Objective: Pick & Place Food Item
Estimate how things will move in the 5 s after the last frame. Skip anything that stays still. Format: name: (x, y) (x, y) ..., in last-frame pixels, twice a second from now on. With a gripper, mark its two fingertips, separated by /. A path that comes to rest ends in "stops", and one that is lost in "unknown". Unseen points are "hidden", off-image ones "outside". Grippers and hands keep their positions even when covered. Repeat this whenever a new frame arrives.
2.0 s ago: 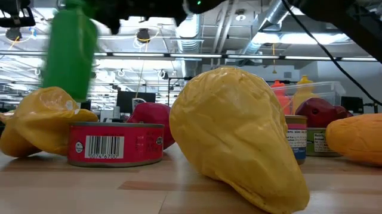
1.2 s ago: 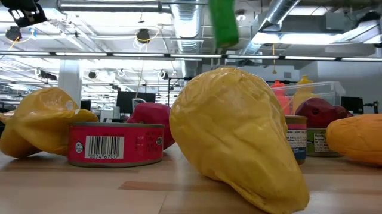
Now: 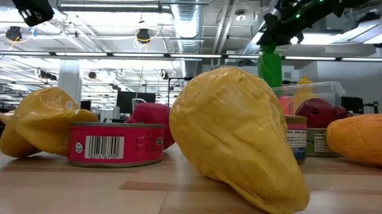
green bottle: (270, 74) (268, 87) (270, 96) (273, 102) (275, 106) stops
robot's left gripper: (52, 14)/(52, 14) (52, 13)/(52, 13) (55, 13)/(55, 13) (56, 13)/(56, 13) (57, 12)/(57, 12) (57, 12)/(57, 12) (57, 12)/(57, 12) (59, 13)/(59, 13) (59, 13)/(59, 13) (59, 13)/(59, 13) (64, 8)/(64, 8)
robot's right gripper: (256, 45)/(263, 47) (250, 60)/(257, 61) (258, 64)/(267, 67) (256, 76)/(265, 78) (254, 86)/(263, 88) (254, 81)/(264, 83) (256, 64)/(268, 67) (229, 13)/(231, 27) outside outside outside

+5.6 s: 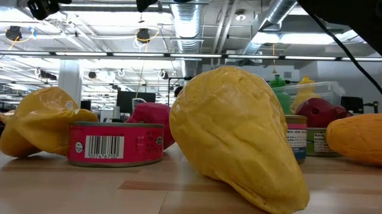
blue bottle: hidden hidden hidden hidden (36, 9) (222, 11) (276, 37) (311, 60) (316, 77) (317, 88) (316, 95)
robot's right gripper: outside outside outside outside outside outside (294, 3)/(301, 8) (301, 24)/(310, 27) (308, 37)/(318, 39) (307, 59)/(318, 61) (307, 70)/(318, 71)

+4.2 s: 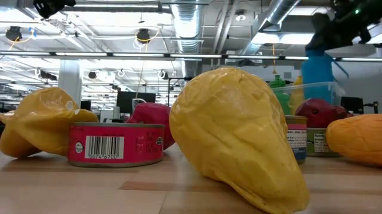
blue bottle: (318, 84) (317, 91) (316, 98) (316, 102) (315, 104) stops
robot's left gripper: (73, 4)/(73, 4) (74, 4)/(74, 4) (74, 4)/(74, 4) (75, 4)/(75, 4) (75, 4)/(75, 4) (76, 2)/(76, 2) (76, 2)/(76, 2) (76, 1)/(76, 1) (78, 5)/(78, 5) (81, 13)/(81, 13) (88, 9)/(87, 7)
robot's right gripper: (306, 49)/(317, 50) (306, 59)/(317, 61) (306, 75)/(318, 76) (306, 75)/(319, 77) (304, 80)/(317, 82) (300, 75)/(316, 78) (303, 52)/(320, 56) (299, 25)/(310, 33) (275, 20)/(276, 33) (285, 48)/(271, 62) (252, 62)/(227, 82)

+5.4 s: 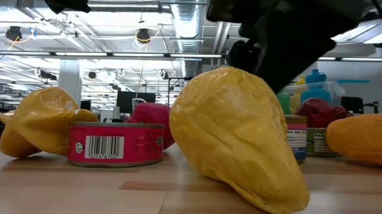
blue and pink labelled can: (272, 140) (272, 140) (274, 140) (275, 141) (277, 141) (278, 141) (272, 140) (271, 139) (273, 109) (296, 45) hidden
robot's left gripper: (89, 10)/(86, 3) (87, 10)/(83, 2) (87, 10)/(83, 2) (87, 10)/(83, 2) (85, 11)/outside (88, 16)/(82, 3) (90, 22)/(84, 8) stops
robot's right gripper: (253, 111)/(232, 110) (272, 116)/(249, 115) (263, 119)/(243, 123) (279, 81)/(252, 101) (345, 45)/(278, 84) (302, 52)/(258, 62) (296, 160)/(263, 128) (278, 140)/(277, 139) (278, 76)/(278, 76) (306, 9)/(306, 9) outside

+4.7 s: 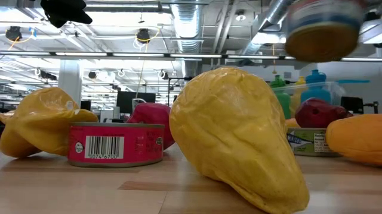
dark red toy potato: (317, 121) (317, 121) (317, 121) (317, 121) (317, 121) (317, 121) (317, 121) (317, 121) (309, 122) (297, 123) (294, 123)
robot's right gripper: outside outside outside outside outside outside outside outside/(377, 9) (324, 77)/(313, 77) (319, 110)/(309, 106) (252, 94)/(256, 86)

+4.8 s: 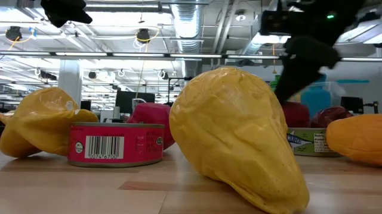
green tuna can: (314, 142) (314, 142) (314, 142) (303, 142) (288, 141) (288, 141) (288, 141) (284, 141) (275, 128) (311, 70) hidden
dark red toy potato: (289, 124) (301, 123) (311, 122) hidden hidden hidden hidden hidden hidden hidden hidden
robot's right gripper: (272, 104)/(273, 96) (269, 72)/(267, 76) (330, 91)/(316, 95) (322, 121)/(317, 118) (261, 105)/(262, 106) (282, 101)/(275, 105) (282, 149)/(274, 139) (286, 143)/(285, 142) (277, 118)/(277, 118) (297, 54)/(297, 54) outside

